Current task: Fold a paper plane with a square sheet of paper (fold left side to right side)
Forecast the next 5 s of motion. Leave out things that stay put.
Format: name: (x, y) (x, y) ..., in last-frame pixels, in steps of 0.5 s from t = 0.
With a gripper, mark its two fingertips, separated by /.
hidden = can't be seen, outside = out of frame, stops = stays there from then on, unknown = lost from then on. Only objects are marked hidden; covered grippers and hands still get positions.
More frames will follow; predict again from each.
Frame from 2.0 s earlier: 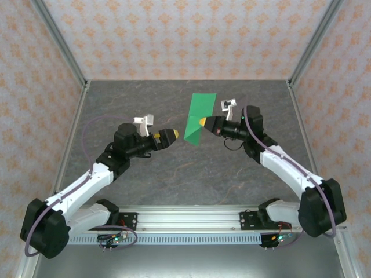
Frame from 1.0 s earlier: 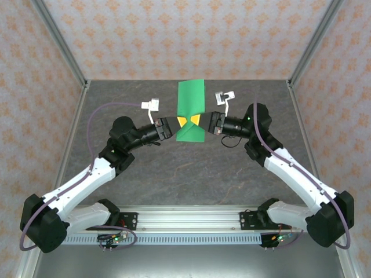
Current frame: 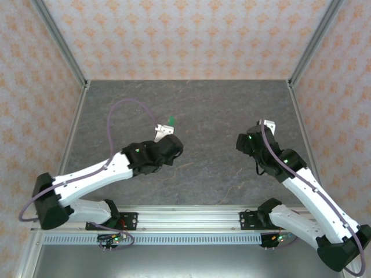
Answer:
green paper sheet: (170, 140) (173, 149) (178, 155) (184, 157) (185, 158) stops
robot's left gripper: (165, 147)/(165, 147) (171, 152)/(171, 152) (183, 159)/(183, 159) (191, 160)/(201, 162) (162, 150)/(177, 146) (171, 157)/(181, 152) (172, 160)/(182, 155) (174, 160)/(182, 156) (178, 161)/(183, 159) (180, 160)/(180, 160) (180, 160)/(180, 160)
robot's right gripper: (243, 138)/(261, 142) (257, 141)/(280, 147) (258, 144)/(281, 150) (252, 145)/(276, 151) (207, 148)/(223, 151) (185, 144)/(196, 148) (183, 144)/(193, 147) (183, 145)/(193, 148) (184, 145)/(193, 148) (184, 143)/(198, 144) (186, 178)/(200, 168)

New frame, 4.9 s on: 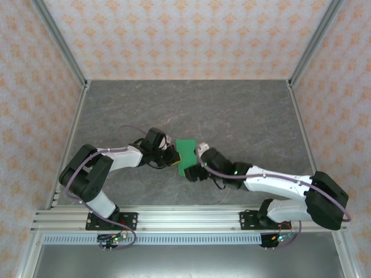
robot's left gripper: (180, 160)/(180, 160) (180, 161)/(180, 161) (180, 161)/(180, 161) (175, 161)/(180, 158) (170, 154)/(173, 152) (185, 143)/(186, 143) (189, 150)/(189, 150) stops
robot's right gripper: (187, 169)/(202, 161) (176, 184)/(188, 170) (179, 176)/(182, 172) (180, 174)/(180, 174) (181, 174)/(181, 174) (182, 173)/(182, 173) (182, 171)/(182, 171) (187, 165)/(187, 165) (191, 163)/(191, 163) stops

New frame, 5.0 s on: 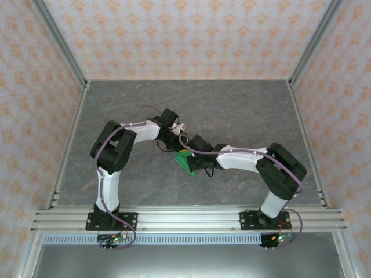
robot's left gripper: (189, 150)/(189, 150) (189, 150)/(189, 150) (189, 150)/(189, 150) (188, 150)/(189, 150) (182, 134)/(184, 133) (182, 154)/(182, 154) (185, 158)/(185, 158) (183, 161)/(183, 161) stops
robot's right gripper: (193, 162)/(193, 162) (194, 162)/(194, 162) (194, 162)/(194, 162) (193, 162)/(193, 162) (192, 162)/(192, 162) (191, 162)/(191, 162) (191, 162)/(191, 162) (191, 162)/(191, 162) (188, 156)/(193, 155) (181, 168)/(185, 168) (182, 170)/(186, 170)

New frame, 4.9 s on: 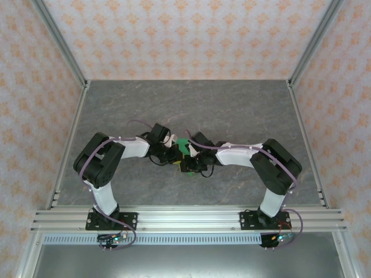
robot's left gripper: (183, 161)/(183, 161) (183, 161)/(183, 161) (183, 161)/(183, 161) (183, 161)/(183, 161) (184, 159)/(184, 159) (185, 165)/(185, 165) (184, 166)/(184, 166) (175, 158)/(175, 158) (167, 154)/(168, 153) (167, 155)/(174, 151) (176, 155)/(182, 150)
robot's right gripper: (182, 170)/(186, 170) (184, 172)/(187, 172) (193, 180)/(195, 180) (187, 171)/(187, 171) (189, 172)/(189, 172) (189, 172)/(189, 172) (189, 172)/(189, 172) (190, 171)/(190, 171) (191, 171)/(191, 171) (192, 164)/(198, 163) (187, 170)/(194, 167)

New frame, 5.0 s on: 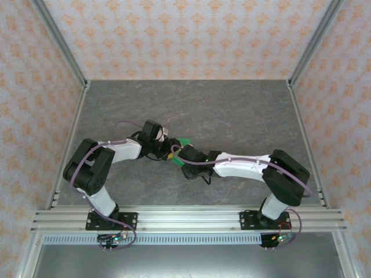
robot's left gripper: (176, 154)/(182, 149) (178, 150)/(184, 145) (177, 150)/(183, 144) (160, 143)/(168, 134) (164, 156)/(170, 151) (174, 157)/(179, 152) stops
robot's right gripper: (187, 170)/(194, 167) (185, 167)/(191, 163) (188, 165)/(190, 164) (187, 167)/(188, 166) (185, 167)/(186, 167) (183, 168)/(184, 168) (183, 168)/(184, 168) (182, 168)/(184, 167) (182, 158)/(187, 158) (185, 155)/(189, 156) (183, 155)/(186, 156)

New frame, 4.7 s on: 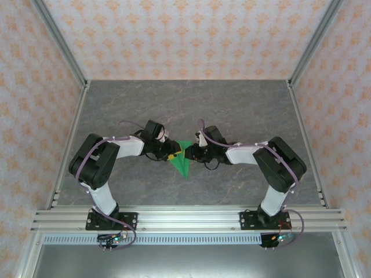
robot's left gripper: (176, 156)/(181, 152) (176, 156)/(181, 152) (176, 156)/(181, 152) (176, 156)/(181, 152) (176, 155)/(181, 151) (182, 146)/(183, 145) (184, 149)/(185, 149) stops
robot's right gripper: (184, 156)/(188, 157) (183, 155)/(185, 156) (187, 156)/(188, 156) (189, 157)/(189, 157) (189, 157)/(189, 157) (189, 157)/(189, 157) (189, 157)/(189, 157) (189, 157)/(189, 157) (189, 151)/(192, 151) (177, 162)/(180, 163) (178, 166)/(180, 167)

